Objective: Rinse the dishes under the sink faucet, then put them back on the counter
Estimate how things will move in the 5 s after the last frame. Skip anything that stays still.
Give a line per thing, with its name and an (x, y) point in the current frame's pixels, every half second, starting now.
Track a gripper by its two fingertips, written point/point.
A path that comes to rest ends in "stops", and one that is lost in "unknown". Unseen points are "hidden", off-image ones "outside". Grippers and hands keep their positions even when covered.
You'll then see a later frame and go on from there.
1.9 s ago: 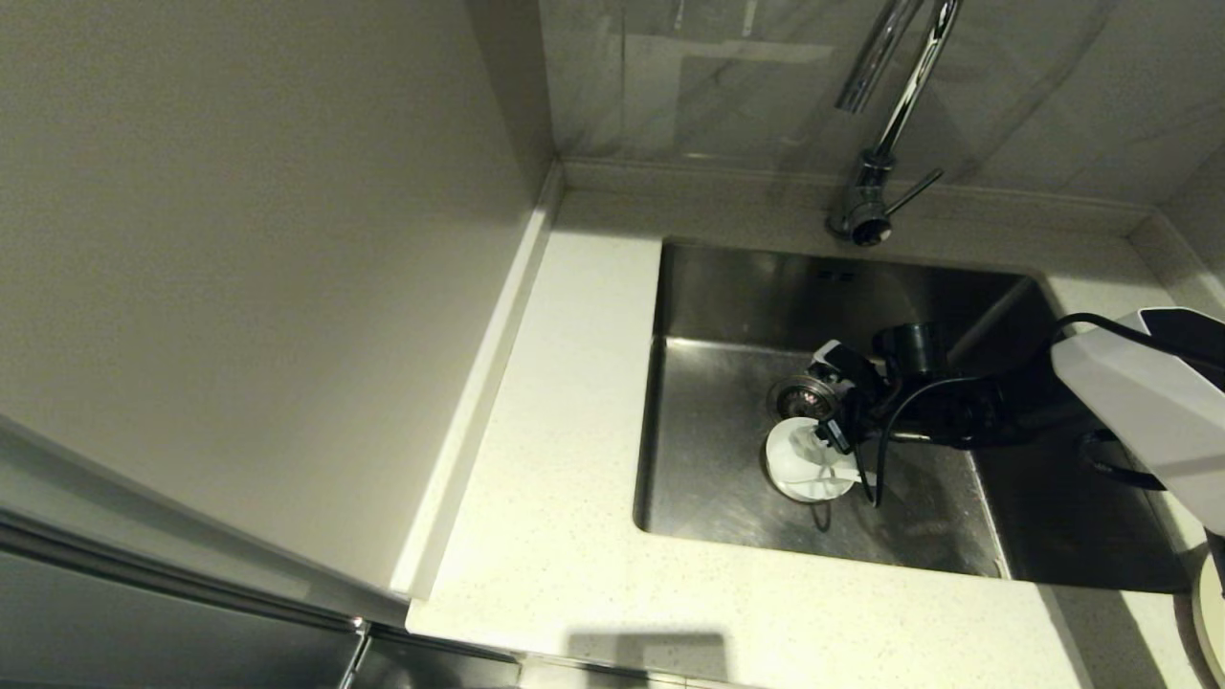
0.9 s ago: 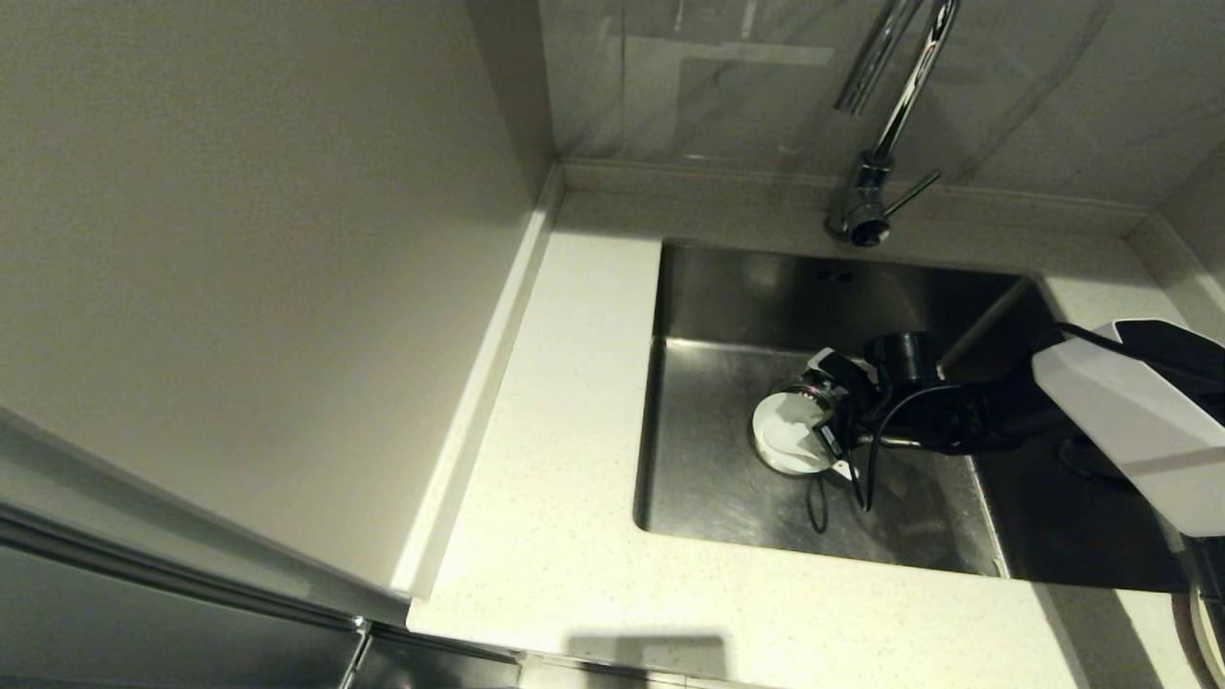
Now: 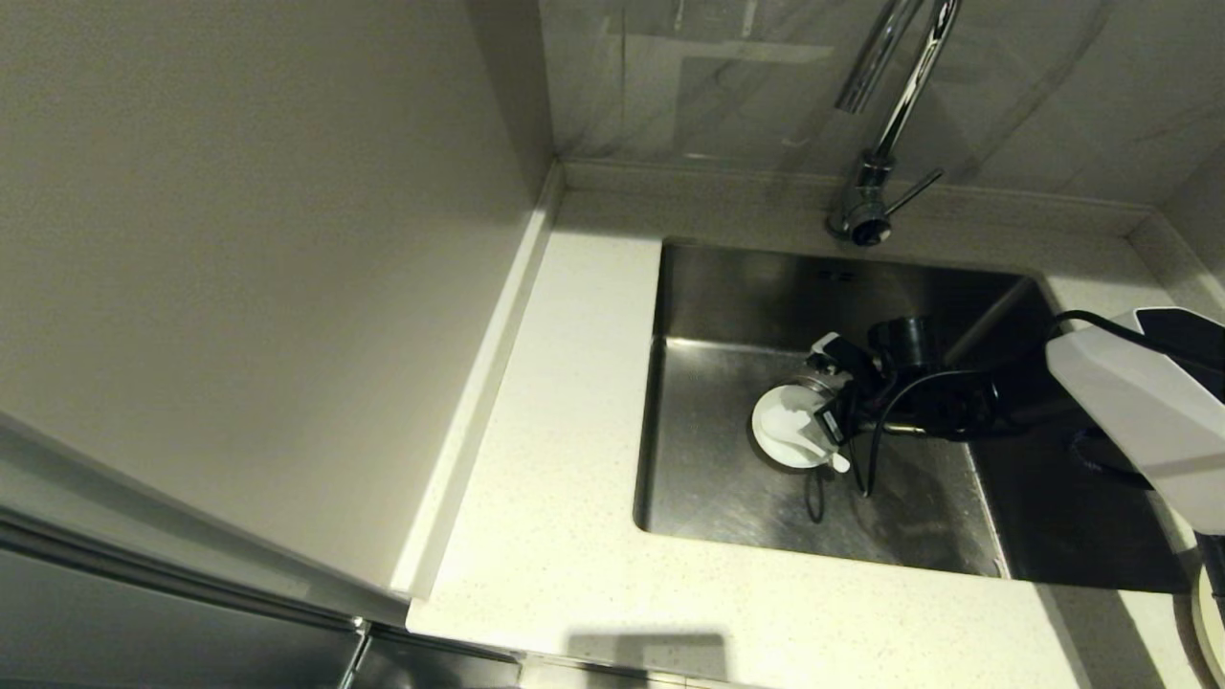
white bowl: (796, 427) (803, 418) (808, 409) (814, 399) (852, 380) (890, 361) (931, 342) (995, 321) (1060, 301) (1123, 293) (1146, 316)
white soup spoon: (806, 440) (802, 444) (804, 437) (808, 429) (840, 407) (872, 385) (908, 362) (969, 338) (1031, 314) (1091, 305) (1114, 323)
robot's right gripper: (821, 407)/(822, 406) (825, 390)/(826, 390) (831, 405)/(832, 404) (834, 373)/(835, 372) (866, 360)/(867, 360) (913, 355)/(915, 355) (969, 334)/(970, 333) (1005, 305)/(1007, 305) (1087, 281)/(1089, 281) (1172, 299)/(1174, 299) (1200, 320)/(1202, 321)

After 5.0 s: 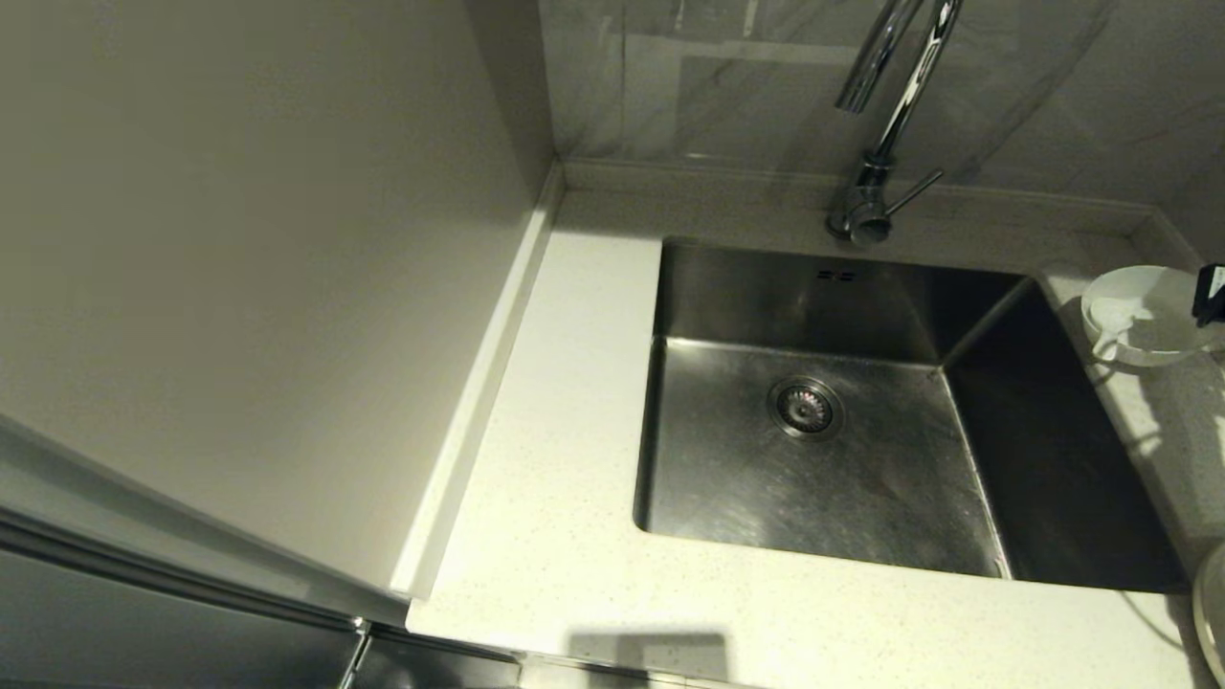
white soup spoon: (1114, 323) (1119, 320) (1123, 316) (1124, 316) (1127, 312) (1137, 316) stops
robot's right gripper: (1200, 320)/(1202, 321) (1201, 319)/(1204, 320) (1203, 328)/(1205, 328) (1204, 328)/(1206, 328) (1185, 330)/(1217, 333) (1160, 328)/outside (1155, 315)/outside (1170, 242)/outside (1205, 146)/outside outside outside

